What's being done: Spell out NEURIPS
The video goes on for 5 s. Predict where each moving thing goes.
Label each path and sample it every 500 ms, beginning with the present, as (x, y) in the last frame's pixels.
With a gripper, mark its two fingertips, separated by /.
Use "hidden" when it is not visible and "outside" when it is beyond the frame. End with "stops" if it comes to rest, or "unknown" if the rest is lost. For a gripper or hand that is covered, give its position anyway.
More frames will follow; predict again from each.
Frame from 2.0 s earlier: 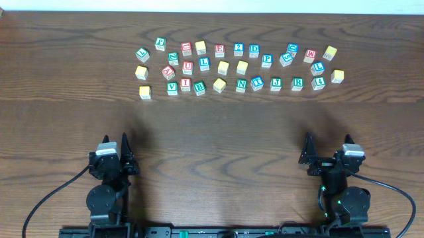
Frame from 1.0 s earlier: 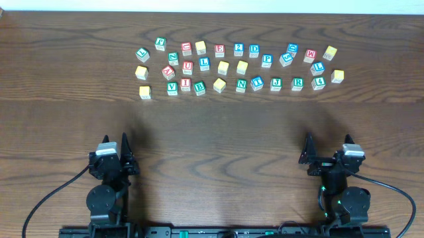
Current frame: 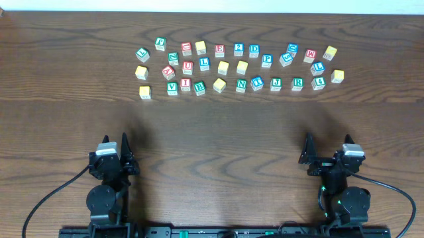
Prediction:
robot's left gripper: (109, 137)/(124, 135) (109, 137)/(124, 135) (109, 137)/(124, 135) (109, 137)/(124, 135) (109, 137)/(124, 135) (109, 137)/(124, 135) (109, 137)/(124, 135) (105, 135)/(120, 132) (95, 113)/(112, 111) (93, 87)/(109, 85) (104, 60)/(120, 59)
robot's right gripper: (309, 133)/(344, 135) (309, 133)/(344, 135) (309, 133)/(344, 135) (309, 133)/(344, 135) (309, 133)/(344, 135) (309, 133)/(344, 135) (312, 130)/(348, 131) (314, 128)/(352, 129) (326, 113)/(370, 114) (317, 74)/(361, 70) (300, 43)/(339, 36)

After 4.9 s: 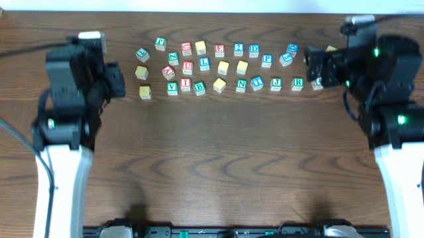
robot's left gripper: (101, 64)/(118, 64) (112, 45)/(127, 45) (118, 53)/(132, 52) (118, 53)/(133, 52) (118, 53)/(132, 52) (118, 51)/(133, 51) (119, 49)/(133, 48) (119, 49)/(133, 48) (119, 49)/(133, 48) (117, 49)/(132, 48) (109, 49)/(124, 48)
robot's right gripper: (303, 47)/(344, 41) (290, 32)/(325, 27) (283, 41)/(316, 37) (283, 41)/(316, 37) (283, 41)/(316, 37) (283, 41)/(316, 37) (283, 41)/(316, 37) (283, 40)/(316, 36) (283, 41)/(315, 37) (271, 25)/(299, 24) (230, 52)/(255, 53)

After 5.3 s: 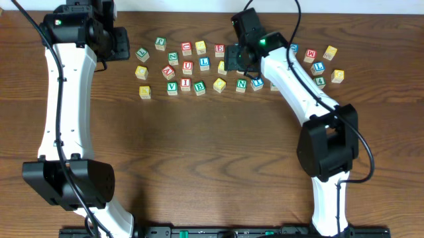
robot's right gripper: (228, 61)/(247, 63) (234, 65)/(251, 68) (234, 77)/(248, 79) (235, 82)/(247, 83) (238, 83)/(244, 84) (237, 89)/(242, 89) (204, 107)/(209, 106) (193, 107)/(199, 106) (193, 112)/(199, 112) stops

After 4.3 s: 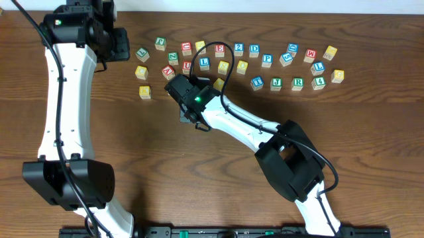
robot's right gripper: (193, 113)/(201, 113) (191, 110)/(199, 111) (190, 110)/(199, 111) (190, 111)/(200, 112) (191, 112)/(199, 112) (189, 113)/(202, 113) (184, 100)/(206, 99) (228, 70)/(251, 71) (232, 73)/(255, 73) (232, 73)/(255, 72) (223, 61)/(246, 62)

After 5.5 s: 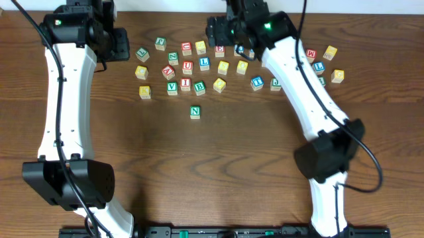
red E block: (219, 51) (219, 51) (219, 51) hidden hidden hidden hidden hidden (231, 68) (221, 106) (213, 108)
robot's right gripper: (208, 32)/(233, 30) (200, 33)/(230, 30) (206, 42)/(226, 40) (209, 42)/(225, 41) (212, 45)/(225, 45) (215, 46)/(224, 46) (217, 48)/(224, 47) (219, 46)/(227, 46) (229, 64)/(237, 63) (215, 107)/(222, 106) (209, 105)/(215, 104)

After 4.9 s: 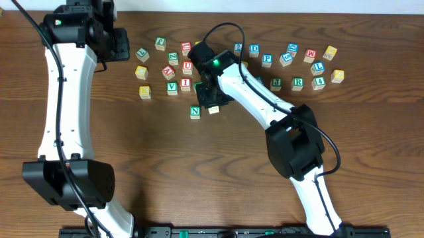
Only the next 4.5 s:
robot's right gripper: (208, 104)/(215, 103) (205, 108)/(212, 107) (204, 110)/(213, 109) (203, 108)/(214, 106) (218, 102)/(228, 101) (214, 103)/(226, 101) (207, 93)/(223, 89) (184, 50)/(202, 45) (175, 58)/(192, 53) (177, 64)/(192, 61)

